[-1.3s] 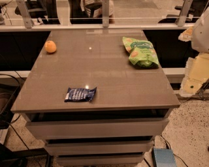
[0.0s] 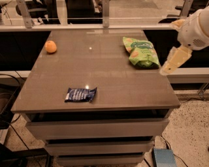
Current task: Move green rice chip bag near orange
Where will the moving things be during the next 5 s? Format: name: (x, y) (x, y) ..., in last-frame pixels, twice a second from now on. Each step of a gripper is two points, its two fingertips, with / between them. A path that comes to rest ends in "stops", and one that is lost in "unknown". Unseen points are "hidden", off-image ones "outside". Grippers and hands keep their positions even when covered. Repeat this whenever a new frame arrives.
green rice chip bag: (141, 53) (141, 53) (141, 53) (141, 52) (140, 51) (140, 50) (133, 45) (123, 34) (120, 30) (109, 28) (97, 28)
robot gripper: (162, 73)/(170, 25) (152, 68)/(161, 27) (144, 69)/(152, 33) (141, 65)/(146, 41) (139, 63)/(143, 45) (138, 62)/(143, 45) (129, 47)/(132, 37) (120, 35)/(122, 24) (118, 31)/(120, 20) (107, 29)/(108, 19) (95, 29)/(97, 20)

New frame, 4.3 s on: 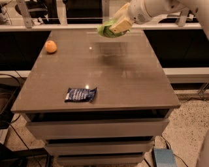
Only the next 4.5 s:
green rice chip bag: (113, 28) (101, 28) (89, 31) (78, 35) (71, 39) (69, 43) (68, 44) (68, 45) stops
robot gripper: (110, 29)/(112, 19) (99, 29)/(101, 19) (87, 31)/(89, 22) (77, 35)/(78, 26) (69, 39)/(70, 30) (67, 43)/(67, 34) (67, 44)/(67, 35) (67, 47)/(68, 35) (71, 54)/(73, 30) (77, 58)/(79, 24)

